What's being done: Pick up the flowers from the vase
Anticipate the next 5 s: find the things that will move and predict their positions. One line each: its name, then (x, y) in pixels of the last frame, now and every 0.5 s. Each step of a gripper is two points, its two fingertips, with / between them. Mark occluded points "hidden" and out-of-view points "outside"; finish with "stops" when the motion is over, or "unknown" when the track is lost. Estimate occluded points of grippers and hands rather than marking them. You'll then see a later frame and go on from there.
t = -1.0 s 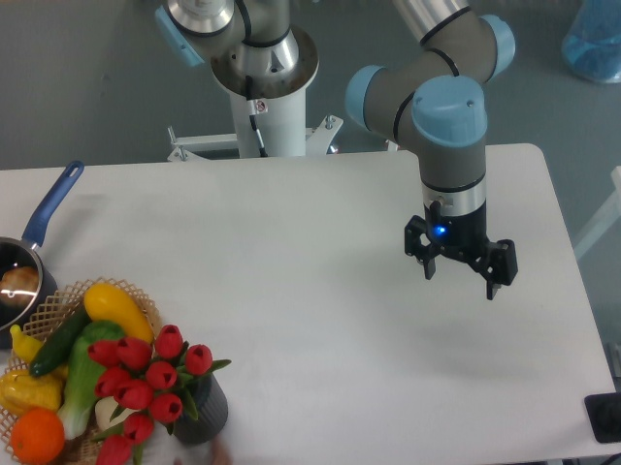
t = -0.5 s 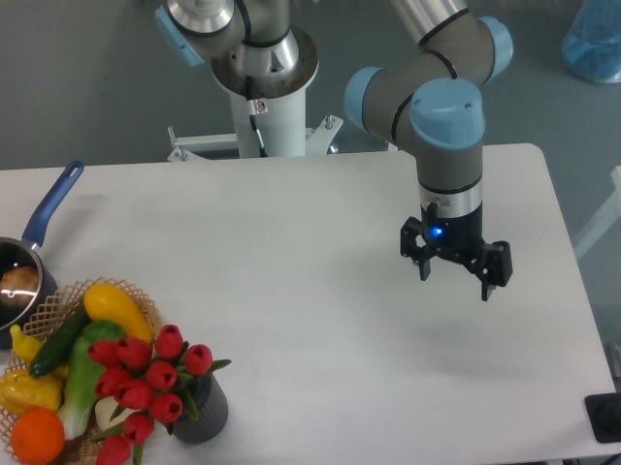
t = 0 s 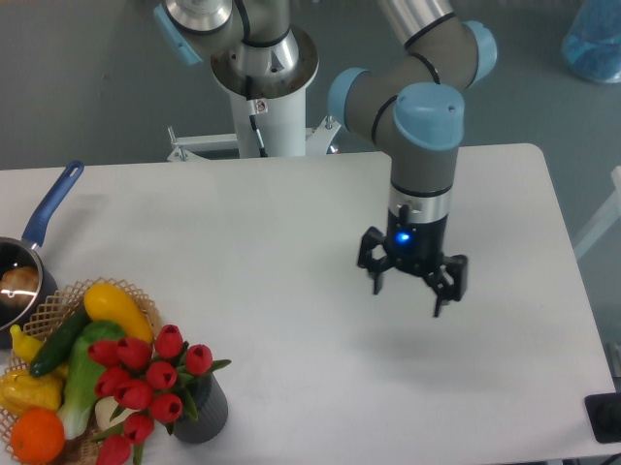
red tulip bouquet: (153, 392) (153, 392) (153, 392) (152, 392) (150, 392) (143, 395) (151, 386) (171, 363) (196, 340) (217, 326) (234, 315)
dark gray ribbed vase: (192, 398) (192, 398) (192, 398) (192, 398) (192, 398) (192, 398) (198, 397) (202, 392) (219, 386) (230, 381) (235, 378)
gripper: (437, 309)/(381, 289) (338, 342)/(285, 307) (265, 358)/(217, 313) (226, 392)/(183, 342) (188, 411)/(149, 355) (164, 391)/(158, 382) (174, 382)/(168, 373) (193, 357)/(185, 348) (219, 335)/(210, 326) (234, 326)/(224, 318) (252, 318)/(241, 309)

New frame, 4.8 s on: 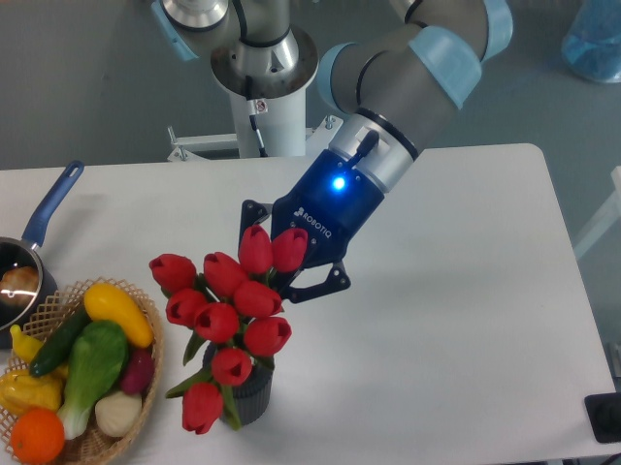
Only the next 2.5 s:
red tulip bouquet: (229, 319) (244, 306) (303, 292) (376, 288) (465, 296) (453, 307)
gripper: (247, 320)/(236, 311) (260, 312)/(249, 303) (270, 304)/(259, 295) (398, 288)/(388, 283) (475, 298)/(467, 295) (480, 288)/(468, 284)

